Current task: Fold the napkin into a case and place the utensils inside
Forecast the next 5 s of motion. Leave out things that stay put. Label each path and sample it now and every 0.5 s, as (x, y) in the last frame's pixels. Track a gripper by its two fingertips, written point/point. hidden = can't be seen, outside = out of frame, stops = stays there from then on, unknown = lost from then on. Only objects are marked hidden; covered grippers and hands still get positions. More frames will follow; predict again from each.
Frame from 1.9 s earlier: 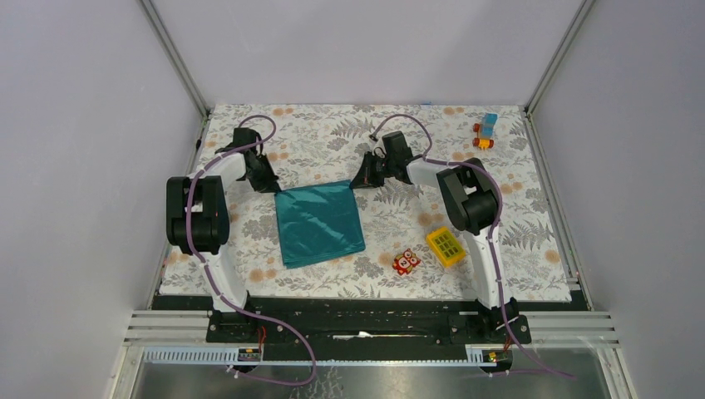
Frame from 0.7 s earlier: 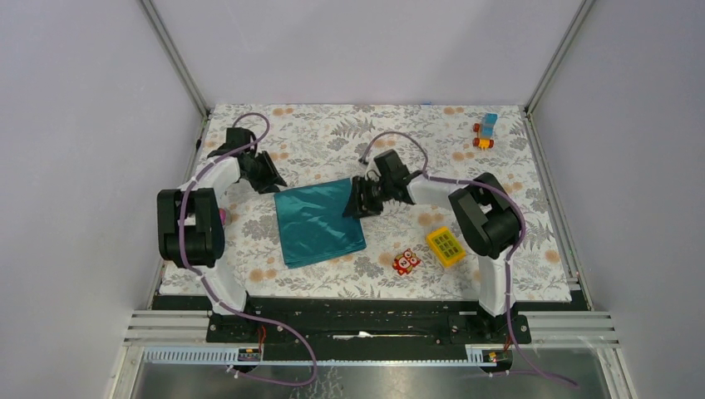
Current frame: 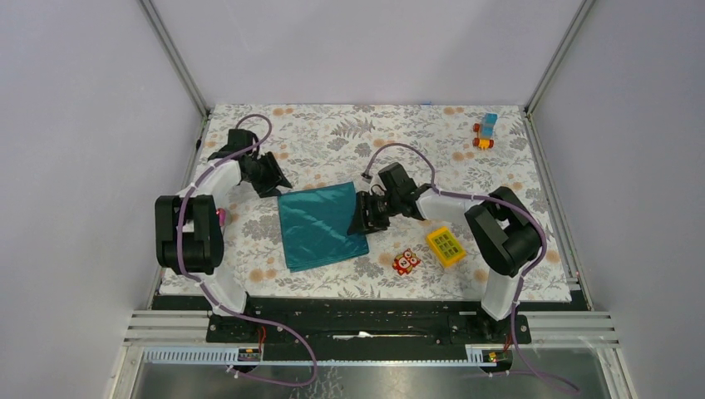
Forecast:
teal napkin: (323, 226) (324, 224) (337, 223) stops
robot's left gripper: (281, 193)/(291, 186) (283, 203)/(294, 196) (272, 189)/(286, 180) (301, 207)/(314, 198) (295, 215)/(306, 206) (281, 197)/(296, 187) (254, 193)/(269, 181) (256, 194)/(269, 182) stops
robot's right gripper: (348, 233)/(358, 234) (356, 244)/(365, 244) (373, 226)/(386, 222) (357, 223)/(375, 218) (366, 226)/(384, 222) (351, 234)/(375, 223) (314, 264)/(330, 252) (323, 270)/(336, 259) (320, 274)/(333, 262) (327, 268)/(329, 266) (329, 260)/(329, 260)

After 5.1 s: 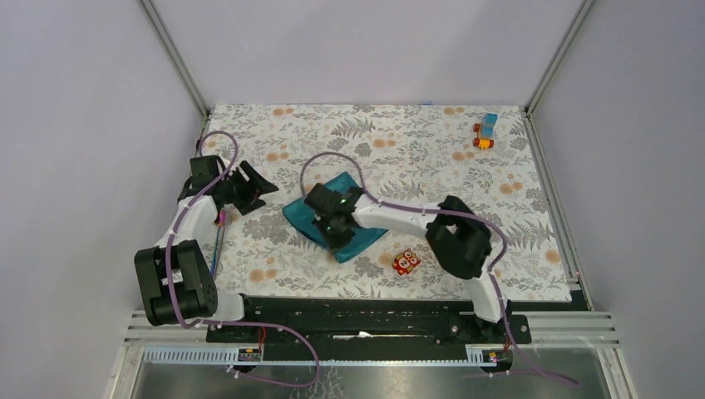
robot's left gripper: (265, 202)/(277, 188) (281, 224)/(289, 207) (286, 221)/(292, 205) (292, 216)/(294, 210) (288, 215)/(288, 215) (282, 212)/(282, 212) (290, 202)/(290, 202) (307, 196)/(307, 195) (319, 196)/(320, 195) stops
robot's right gripper: (333, 252)/(333, 252) (342, 236)/(342, 236) (347, 228)/(347, 228) (346, 227)/(346, 227) (335, 258)/(335, 258) (326, 256)/(326, 256) (338, 255)/(338, 255) (345, 256)/(345, 256) (353, 255)/(353, 255) (354, 249)/(370, 245) (333, 209)/(344, 206)

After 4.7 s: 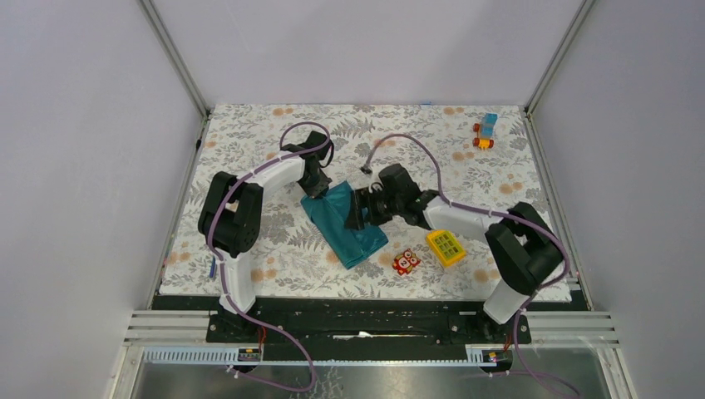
robot's left gripper: (320, 195)/(321, 195) (318, 193)/(318, 193) (320, 192)/(320, 191) (312, 192)/(330, 177) (309, 188)/(310, 187) (316, 188)/(316, 188) (319, 191)/(319, 190) (321, 186)/(323, 184) stops
robot's right gripper: (345, 226)/(363, 220) (328, 207)/(337, 205) (329, 206)/(330, 206) (331, 203)/(331, 203) (331, 202)/(331, 202) (330, 199)/(330, 199) (328, 192)/(341, 191) (334, 221)/(340, 222) (324, 229)/(330, 230) (310, 221)/(319, 222) (327, 248)/(336, 250)

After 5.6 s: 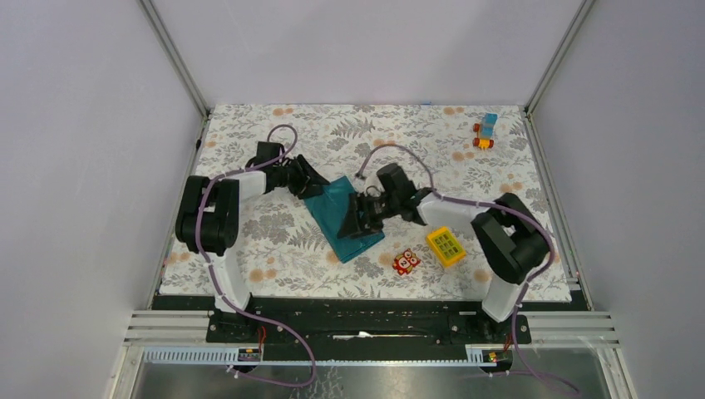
robot's left gripper: (323, 191)/(330, 183) (311, 211)/(321, 202) (310, 226)/(314, 222) (298, 212)/(309, 206) (331, 250)/(354, 249) (358, 261)/(376, 264) (354, 265)/(367, 267) (354, 265)/(356, 266) (354, 261)/(354, 261) stops
robot's right gripper: (339, 235)/(351, 236) (376, 222)/(383, 225) (375, 238)/(376, 239) (363, 247)/(373, 251) (391, 214)/(413, 220) (403, 216)/(427, 222) (402, 222)/(425, 228) (397, 224)/(419, 230) (373, 222)/(391, 232) (355, 216)/(368, 229) (358, 217)/(364, 223)

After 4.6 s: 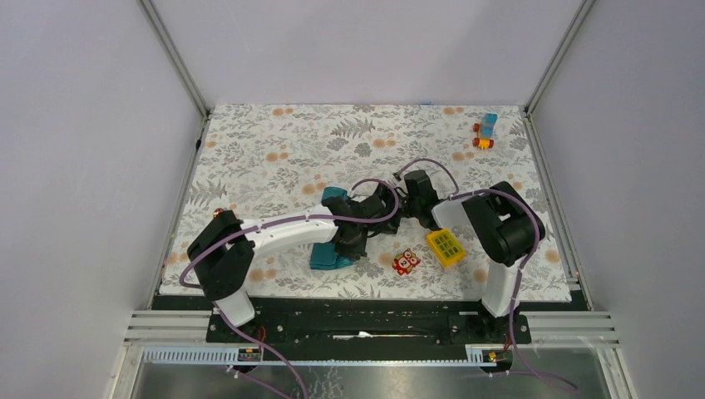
teal napkin: (337, 228) (339, 229) (350, 230) (365, 224) (363, 221) (359, 220) (356, 218) (356, 218) (354, 218) (351, 218) (348, 217)
robot's left gripper: (353, 257)/(353, 257) (356, 257)/(356, 257) (372, 255)/(372, 255) (387, 255)/(387, 255) (372, 257)/(372, 257) (361, 259)/(363, 259) (343, 254)/(361, 252) (346, 230)/(365, 226) (350, 220)/(352, 219) (344, 222)/(344, 222) (344, 222)/(344, 222)
robot's right gripper: (355, 216)/(367, 228) (359, 216)/(364, 221) (375, 210)/(375, 210) (387, 201)/(387, 201) (366, 204)/(366, 204) (357, 207)/(357, 207) (355, 202)/(355, 202) (355, 202)/(355, 202) (353, 202)/(353, 202) (336, 201)/(353, 203) (354, 192)/(375, 202)

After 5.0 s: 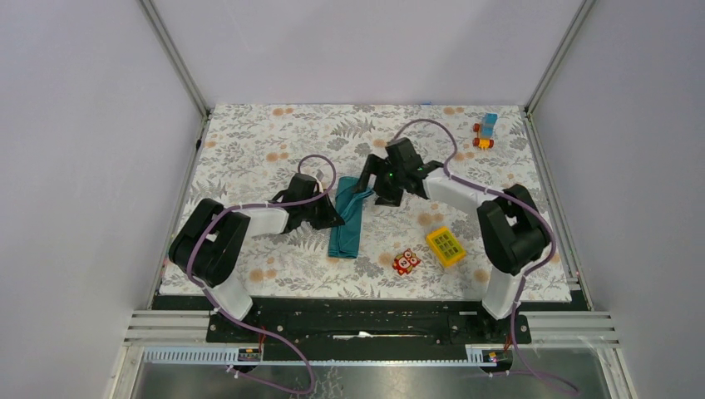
robot's left gripper: (344, 222)/(344, 222) (344, 222)/(344, 222) (344, 222)/(344, 222) (340, 223)/(348, 220) (326, 217)/(336, 212) (345, 236)/(347, 235) (322, 205)/(333, 200) (331, 197)/(338, 197) (331, 196)/(336, 196) (334, 196)/(334, 196) (331, 199)/(331, 199)
robot's right gripper: (353, 192)/(375, 202) (362, 184)/(374, 194) (362, 187)/(370, 194) (361, 187)/(361, 187) (353, 181)/(353, 181) (346, 183)/(346, 183) (343, 187)/(343, 187) (341, 187)/(341, 187) (341, 186)/(341, 186) (340, 186)/(340, 186) (333, 196)/(333, 196)

